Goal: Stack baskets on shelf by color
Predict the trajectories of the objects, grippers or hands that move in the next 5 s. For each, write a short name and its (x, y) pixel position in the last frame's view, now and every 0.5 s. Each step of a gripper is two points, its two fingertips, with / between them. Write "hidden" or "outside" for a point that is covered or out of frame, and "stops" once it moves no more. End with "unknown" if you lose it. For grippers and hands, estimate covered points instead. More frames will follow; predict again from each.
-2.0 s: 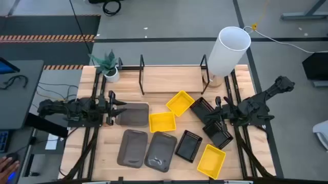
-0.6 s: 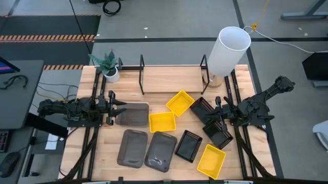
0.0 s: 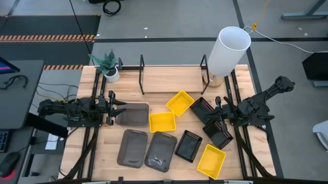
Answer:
gray plastic basket: (133, 148) (133, 148) (133, 148) (133, 148) (133, 148) (133, 148) (133, 148) (132, 148) (129, 149) (126, 151) (121, 155)
robot's left gripper: (126, 104)/(125, 109) (126, 104)/(125, 109) (126, 113)/(124, 115) (124, 118)/(122, 121) (120, 130)/(120, 132) (119, 139)/(119, 141) (119, 140)/(120, 143) (119, 140)/(123, 145) (118, 144)/(121, 148) (118, 146)/(119, 148) (117, 146)/(118, 147)

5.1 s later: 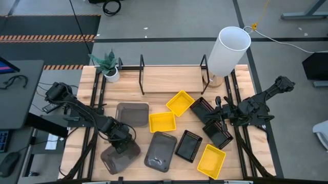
gray plastic basket: (120, 156) (119, 151) (126, 126) (127, 110) (130, 110) (126, 111) stops
gray plastic basket: (132, 114) (132, 114) (132, 114) (132, 114) (132, 114) (130, 115) (126, 115) stops
robot's left gripper: (117, 146)/(117, 146) (118, 138)/(118, 138) (126, 113)/(126, 113) (129, 97)/(129, 97) (133, 99)/(133, 99) (128, 100)/(128, 101) (127, 103)/(127, 104) (128, 99)/(128, 104) (131, 103)/(128, 108) (135, 107)/(132, 110) (142, 106)/(139, 109)

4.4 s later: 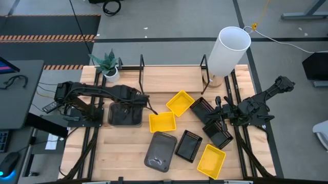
gray plastic basket: (125, 114) (126, 113) (126, 112) (127, 110) stops
gray plastic basket: (126, 116) (126, 114) (127, 113) (128, 112) stops
gray plastic basket: (161, 151) (161, 151) (161, 151) (161, 151) (161, 151) (161, 151) (161, 151) (161, 151) (160, 151) (157, 151) (148, 151)
robot's left gripper: (133, 105)/(130, 109) (142, 107)/(139, 110) (140, 101)/(137, 108) (139, 97)/(138, 103) (142, 105)/(142, 108) (145, 131)/(146, 134) (149, 140)/(151, 144) (152, 142)/(154, 147) (149, 142)/(152, 148) (149, 142)/(151, 148) (141, 141)/(141, 143)

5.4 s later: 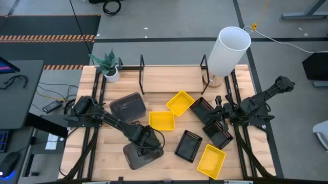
gray plastic basket: (143, 152) (135, 143) (128, 129) (124, 104) (122, 106) (121, 111) (123, 111) (124, 111) (124, 111) (124, 111) (127, 109)
robot's left gripper: (140, 141)/(140, 142) (136, 137)/(136, 137) (126, 113)/(126, 113) (124, 93)/(124, 93) (122, 95)/(122, 96) (120, 100)/(120, 101) (120, 100)/(121, 104) (114, 112)/(113, 118) (113, 118)/(108, 128) (112, 119)/(107, 128) (118, 118)/(115, 126)

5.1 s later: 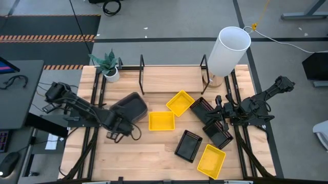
gray plastic basket: (129, 110) (129, 109) (129, 109) (130, 108) (134, 108) (154, 95) (172, 74) (172, 69) (177, 65) (157, 63) (156, 72)
gray plastic basket: (129, 111) (130, 111) (130, 110) (131, 109) (135, 109) (156, 96) (173, 75) (173, 70) (179, 66) (158, 64) (156, 73)
gray plastic basket: (128, 109) (128, 108) (128, 108) (129, 107) (133, 107) (153, 94) (170, 73) (170, 68) (175, 64) (156, 62) (155, 70)
robot's left gripper: (122, 120)/(119, 127) (126, 122)/(125, 127) (124, 119)/(120, 123) (123, 124)/(123, 124) (127, 128)/(127, 128) (154, 111)/(154, 112) (172, 91)/(172, 92) (172, 86)/(172, 87) (175, 83)/(175, 83) (161, 79)/(161, 80) (159, 86)/(159, 86)

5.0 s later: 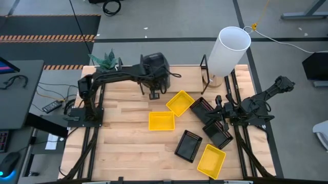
yellow plastic basket: (161, 121) (161, 121) (161, 121) (161, 121) (161, 121) (161, 121) (161, 121) (161, 121) (161, 122) (157, 128) (156, 131)
yellow plastic basket: (180, 103) (180, 103) (180, 103) (180, 103) (180, 103) (180, 103) (180, 103) (180, 103) (179, 104) (170, 109) (166, 112)
robot's left gripper: (159, 86)/(159, 86) (157, 88)/(157, 88) (156, 86)/(156, 88) (155, 85)/(156, 89) (156, 82)/(157, 87) (172, 95)/(171, 100) (176, 105)/(177, 110) (177, 103)/(176, 109) (175, 104)/(174, 110) (169, 113)/(169, 118) (165, 118)/(165, 123)

